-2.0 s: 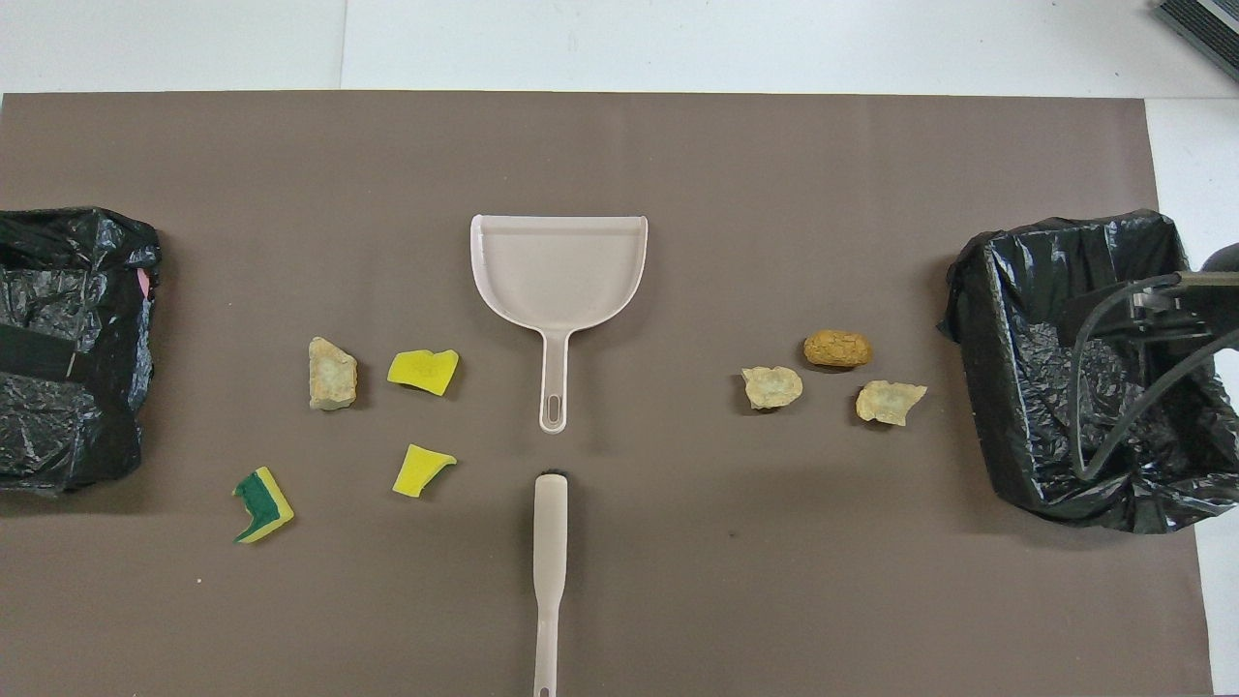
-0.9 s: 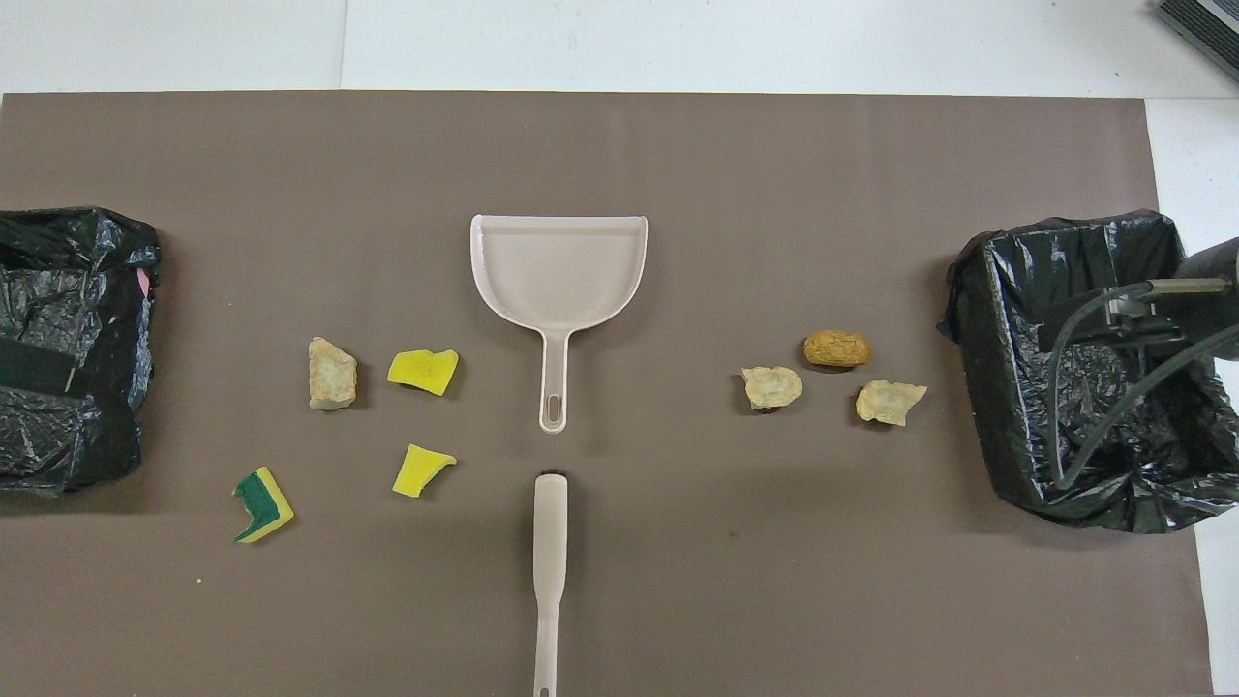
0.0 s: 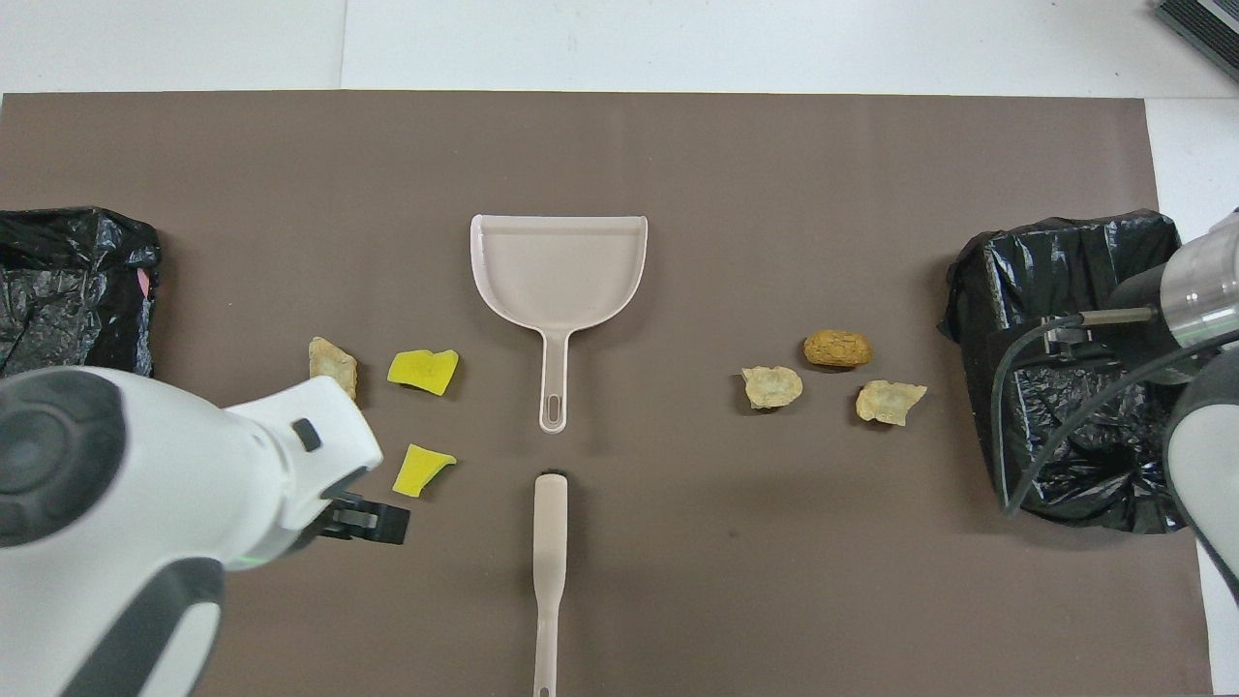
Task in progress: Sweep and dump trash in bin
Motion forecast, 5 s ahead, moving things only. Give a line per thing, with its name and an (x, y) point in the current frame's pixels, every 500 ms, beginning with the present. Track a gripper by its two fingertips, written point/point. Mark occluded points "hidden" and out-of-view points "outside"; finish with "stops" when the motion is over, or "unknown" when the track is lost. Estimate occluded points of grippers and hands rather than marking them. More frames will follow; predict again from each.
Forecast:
beige hand brush: (550, 587) (550, 587) (550, 587) (550, 587) (514, 567) (436, 535) (344, 487) (294, 442) (346, 394) (423, 377) (336, 424)
striped bread piece: (331, 374) (331, 374) (331, 374) (331, 374) (331, 374) (331, 374) (314, 352) (315, 344) stops
larger yellow sponge piece: (424, 370) (424, 370) (424, 370) (424, 370) (424, 370) (424, 370) (424, 370) (424, 370) (424, 370) (414, 370) (340, 405)
smaller yellow sponge piece: (422, 469) (422, 469) (422, 469) (422, 469) (413, 467) (387, 462) hidden (300, 430) hidden hidden (300, 424)
robot's left gripper: (369, 515)/(270, 498) (533, 609)/(447, 594) (584, 653)/(510, 642) (561, 639)/(528, 635) (522, 614)/(501, 614) (449, 573)/(427, 577) (352, 524)/(329, 529) (310, 472)/(285, 476) (411, 409)/(391, 415) (444, 431)/(426, 439) (344, 473)/(322, 479)
robot's right gripper: (1098, 360)/(998, 361) (1073, 365)/(975, 374) (1069, 366)/(972, 375) (1068, 367)/(971, 376) (1068, 367)/(971, 376) (1062, 367)/(965, 377) (913, 342)/(822, 346) (750, 348)/(665, 342) (626, 385)/(548, 373) (590, 375)/(524, 367) (574, 381)/(527, 378)

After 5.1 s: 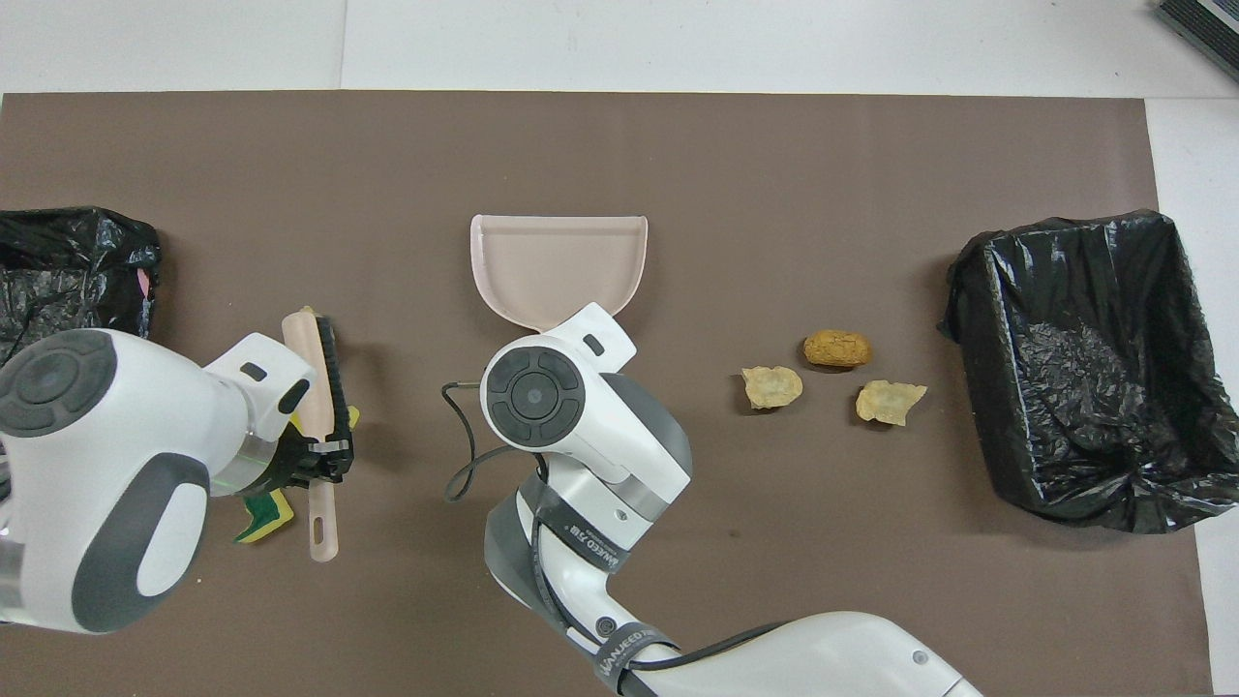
beige dustpan: (558, 300) (561, 289) (599, 278) (616, 330) (620, 367) (616, 378) (606, 378) (594, 384) (583, 392) stops
beige hand brush: (316, 434) (258, 420) (278, 410) (326, 381) (311, 364) (272, 351) (233, 349) (219, 361) (293, 386) (423, 427) (465, 476)
striped bread piece: (308, 341) (308, 341) (308, 342) (303, 343) (298, 344) (297, 344) (304, 344) (304, 344) (357, 355) (469, 385) (515, 411)
larger yellow sponge piece: (325, 412) (262, 409) (299, 400) (351, 377) (339, 364) (358, 347) (395, 339) (395, 339) (425, 339) (493, 343) (543, 355)
robot's left gripper: (324, 467)/(302, 473) (273, 463)/(249, 469) (269, 472)/(245, 478) (343, 422)/(324, 427) (334, 404)/(316, 408) (276, 381)/(257, 383) (221, 398)/(198, 399) (212, 409)/(190, 408) (307, 409)/(286, 406) (424, 468)/(404, 464) (493, 504)/(472, 503)
robot's right gripper: (575, 381)/(531, 379) (574, 371)/(550, 372) (668, 331)/(646, 344) (707, 361)/(697, 384) (725, 372)/(718, 396) (712, 375)/(709, 400) (695, 369)/(693, 394) (685, 381)/(683, 405) (674, 389)/(673, 413) stops

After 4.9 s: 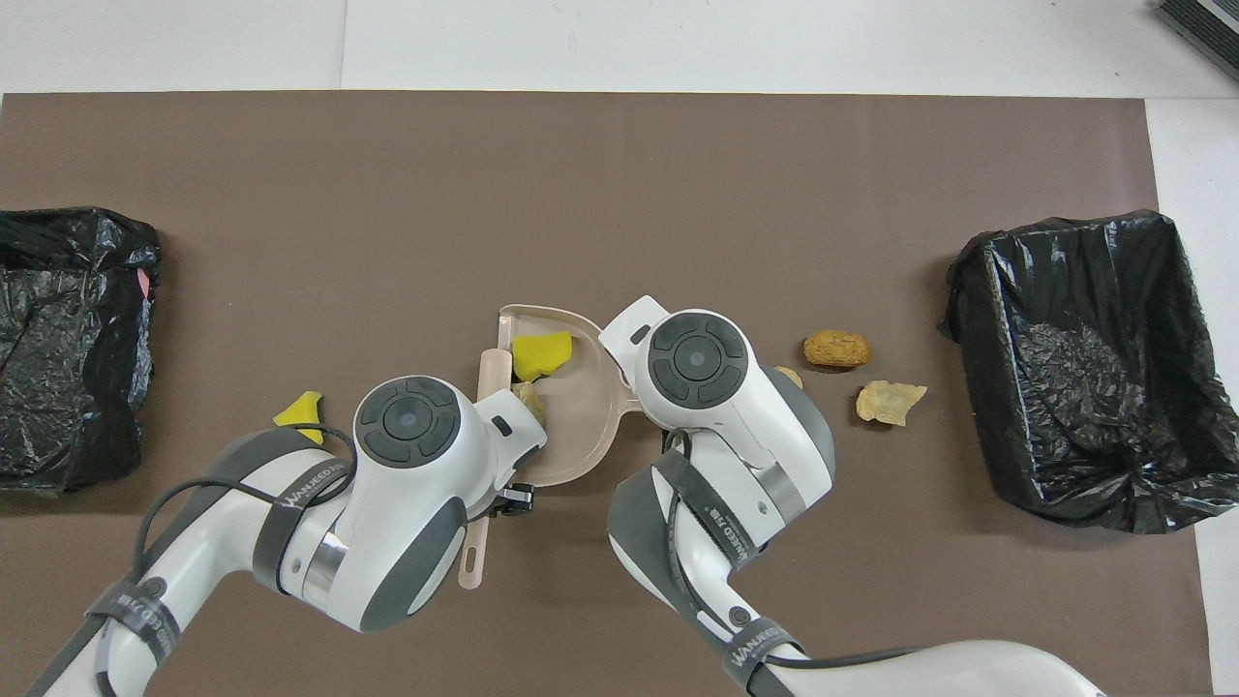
beige hand brush: (486, 467) (408, 503) (259, 554) (204, 603) (198, 606) (362, 502) (442, 494) (512, 497) (476, 521) (398, 450) (400, 411)
striped bread piece: (527, 409) (483, 416) (495, 416) (488, 416) (488, 416) (488, 416) (530, 401) (577, 383) stops
smaller yellow sponge piece: (300, 424) hidden (300, 424) (300, 424) (300, 424) (387, 369) (421, 360) (449, 355) (453, 354) (453, 354) (463, 359)
green and yellow sponge piece: hidden hidden (261, 505) (261, 505) (261, 505) (394, 424) (485, 424) (570, 433) stops
robot's left gripper: (485, 502)/(464, 500) (431, 533)/(408, 535) (272, 583)/(246, 590) (201, 644)/(175, 655) (277, 586)/(255, 596) (382, 525)/(361, 531) (486, 538)/(466, 539) (528, 535)/(506, 534) (459, 551)/(435, 553) (369, 441)/(348, 440) (448, 468)/(428, 463)

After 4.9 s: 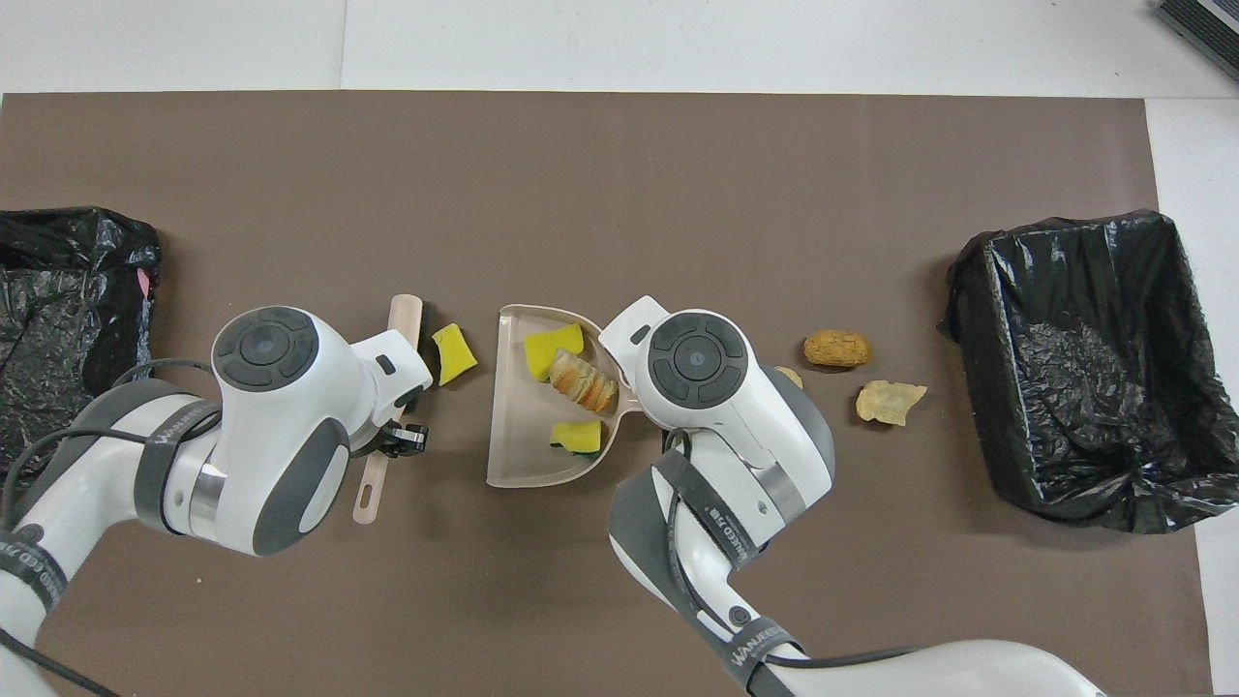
beige dustpan: (577, 397) (577, 397) (577, 397) (577, 397) (577, 397) (603, 383) (682, 359) (784, 341) (880, 324) (1032, 323) (1213, 338)
beige hand brush: (389, 407) (486, 448) (456, 485) (449, 506) (464, 583) (528, 658) (534, 664) stops
striped bread piece: (583, 381) (585, 385) (585, 391) (585, 391) (585, 391) (611, 377) (697, 350) (802, 330) (899, 313) (1045, 319) (1196, 353)
larger yellow sponge piece: (554, 348) (559, 348) (565, 352) (565, 352) (565, 352) (588, 336) (663, 309) (761, 290) (853, 272) (1001, 271) (1178, 291)
smaller yellow sponge piece: (453, 354) (539, 394) (542, 404) (542, 405) (542, 405) (569, 392) (649, 370) (750, 352) (843, 336) (988, 338) (1148, 365)
green and yellow sponge piece: (575, 438) (575, 438) (573, 441) (573, 441) (573, 441) (600, 425) (685, 401) (791, 385) (890, 370) (1039, 375) (1198, 405)
robot's left gripper: (431, 460)/(411, 455) (488, 497)/(468, 493) (456, 521)/(435, 521) (455, 540)/(434, 540) (469, 647)/(447, 648) outside outside outside outside (532, 544)/(455, 544) (398, 366)/(309, 364)
robot's right gripper: (674, 389)/(672, 412) (674, 389)/(673, 412) (674, 389)/(673, 412) (674, 389)/(673, 412) (675, 388)/(674, 412) (696, 371)/(696, 395) (783, 336)/(785, 360) (894, 305)/(898, 330) (1014, 278)/(1019, 304) outside outside

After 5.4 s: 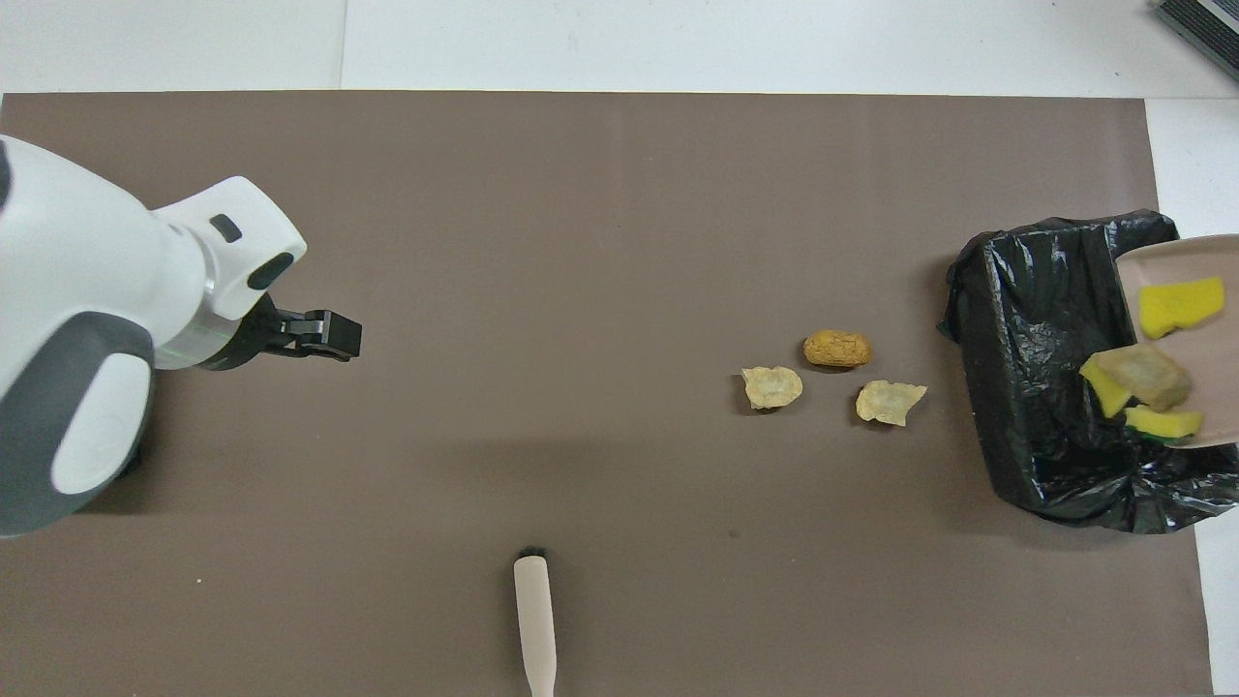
beige dustpan: (1224, 337) (1237, 333) (1237, 340) (1237, 319) (1173, 299) (1092, 282) (910, 241) (784, 253) (639, 281) (554, 310) (552, 310)
striped bread piece: (1142, 376) (1057, 378) (1055, 378) (1055, 378) (1055, 378) (1055, 378) hidden hidden (1055, 378) stops
larger yellow sponge piece: (1181, 306) (1114, 319) (1113, 319) (1113, 319) hidden hidden hidden hidden (1113, 319) stops
green and yellow sponge piece: (1162, 422) (1059, 454) stops
robot's left gripper: (274, 335)/(168, 330) (100, 346)/outside (99, 362)/outside stops
robot's right gripper: outside outside outside outside outside outside (1058, 276)/(1045, 304) (819, 330)/(799, 347) (627, 392)/(603, 397) (575, 399)/(543, 401) (623, 369)/(548, 374)

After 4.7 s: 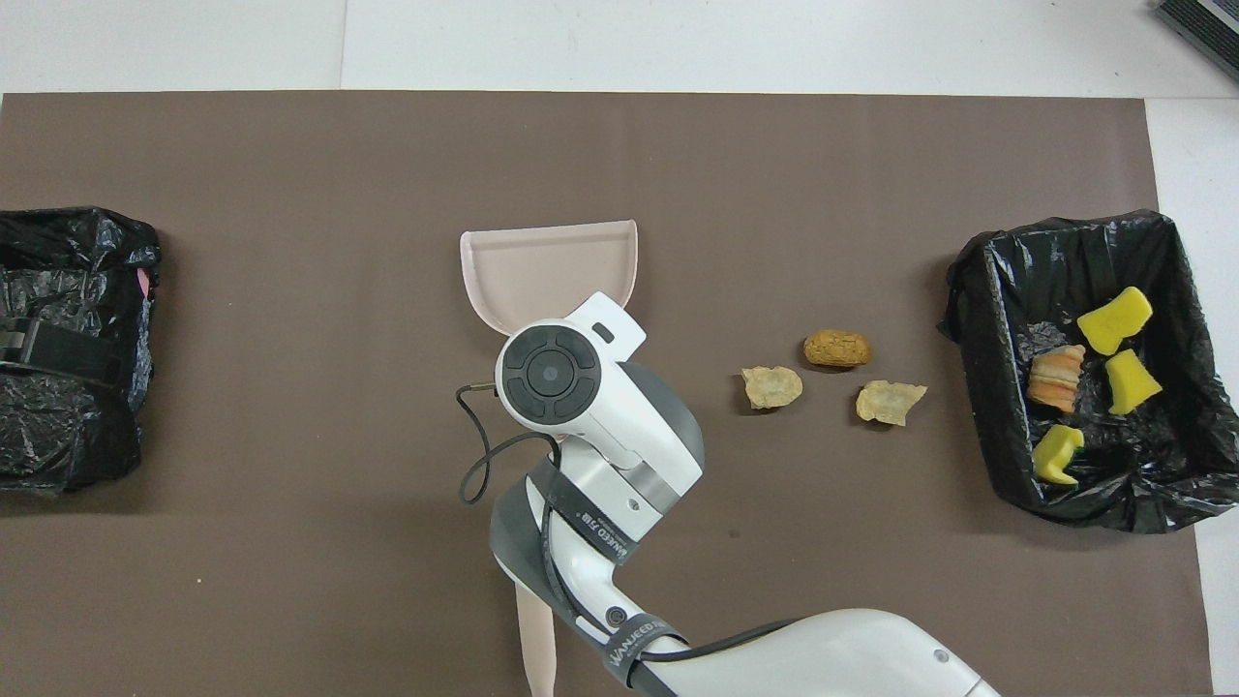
beige dustpan: (552, 310) (552, 310) (552, 310) (552, 310) (552, 310) (552, 310) (549, 306) (537, 287) (495, 271) (454, 280) (441, 299)
robot's left gripper: (101, 369)/outside (102, 369)/outside (114, 370)/outside (241, 348)/(130, 333) (495, 342)/(408, 337) (585, 345)/(512, 348) (586, 350)/(526, 351) (536, 343)/(511, 337) (426, 318)/(406, 301) (365, 311)/(354, 287) (357, 326)/(349, 301)
robot's right gripper: (591, 384)/(535, 386) (687, 334)/(610, 347) (841, 259)/(766, 289) (981, 230)/(901, 258) (1130, 246)/(1033, 260) (1183, 294)/(1082, 296) (1170, 307)/(1069, 310) stops

